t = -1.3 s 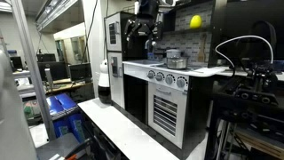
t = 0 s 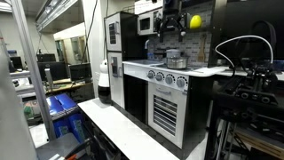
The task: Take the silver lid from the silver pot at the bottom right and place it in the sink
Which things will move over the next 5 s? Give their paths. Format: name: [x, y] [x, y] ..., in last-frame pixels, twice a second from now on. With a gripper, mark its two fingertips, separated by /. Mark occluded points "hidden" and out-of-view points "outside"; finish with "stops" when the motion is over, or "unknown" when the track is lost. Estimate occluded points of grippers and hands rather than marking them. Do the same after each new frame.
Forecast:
silver lid: [178, 57] [178, 57] [178, 57] [178, 57] [178, 57] [178, 57] [178, 54] [171, 41] [157, 36] [152, 43] [146, 49]
black robot gripper: [161, 42]/[180, 41] [165, 46]/[183, 45] [170, 50]/[187, 49] [171, 53]/[187, 52] [174, 55]/[183, 54] [178, 55]/[180, 55] [177, 52]/[179, 52] [170, 38]/[173, 38] [156, 34]/[158, 34] [151, 41]/[153, 41] [145, 47]/[148, 47]

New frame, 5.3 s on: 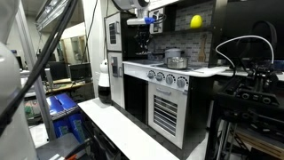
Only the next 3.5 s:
silver lid: [143, 53] [142, 58] [143, 60] [142, 59] [142, 60] [141, 61] hidden hidden
black robot gripper: [142, 50]/[145, 50] [141, 55]/[144, 55] [142, 57]/[144, 57] [141, 56]/[143, 56] [141, 58]/[143, 58] [140, 59]/[143, 59] [136, 58]/[148, 58] [136, 53]/[152, 52]

